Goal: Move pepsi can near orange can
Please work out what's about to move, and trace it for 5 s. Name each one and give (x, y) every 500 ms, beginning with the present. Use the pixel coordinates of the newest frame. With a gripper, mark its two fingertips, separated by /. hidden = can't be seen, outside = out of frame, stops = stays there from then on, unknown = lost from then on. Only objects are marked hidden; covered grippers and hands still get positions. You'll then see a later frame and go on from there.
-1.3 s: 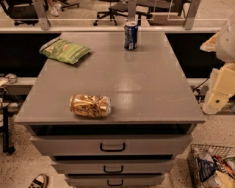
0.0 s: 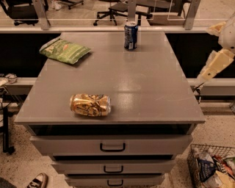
blue pepsi can: (131, 36) (131, 36) (131, 36) (131, 36) (131, 36) (131, 36) (133, 34) (135, 31) (135, 30) (134, 29) (134, 25)
robot gripper: (199, 80)/(207, 30) (180, 70)/(190, 27) (160, 60)/(174, 24) (144, 51)/(159, 22) (135, 46)/(147, 22) (125, 40)/(135, 23) (124, 36)/(132, 24) (127, 32)/(132, 24) (127, 31)/(131, 24) (127, 30)/(131, 23) (125, 26)/(130, 18)

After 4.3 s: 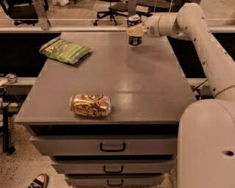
blue pepsi can: (135, 30) (134, 26) (129, 19) (115, 35) (109, 50) (107, 63) (106, 71) (108, 76) (110, 80) (117, 86) (117, 86)
robot gripper: (127, 32)/(131, 25) (126, 27)/(130, 20) (119, 21)/(125, 11) (105, 37)/(112, 26) (99, 52)/(105, 40) (96, 65)/(103, 52) (95, 74)/(102, 60) (96, 79)/(104, 63) (97, 84)/(107, 66) (97, 96)/(118, 61) (100, 95)/(124, 55)

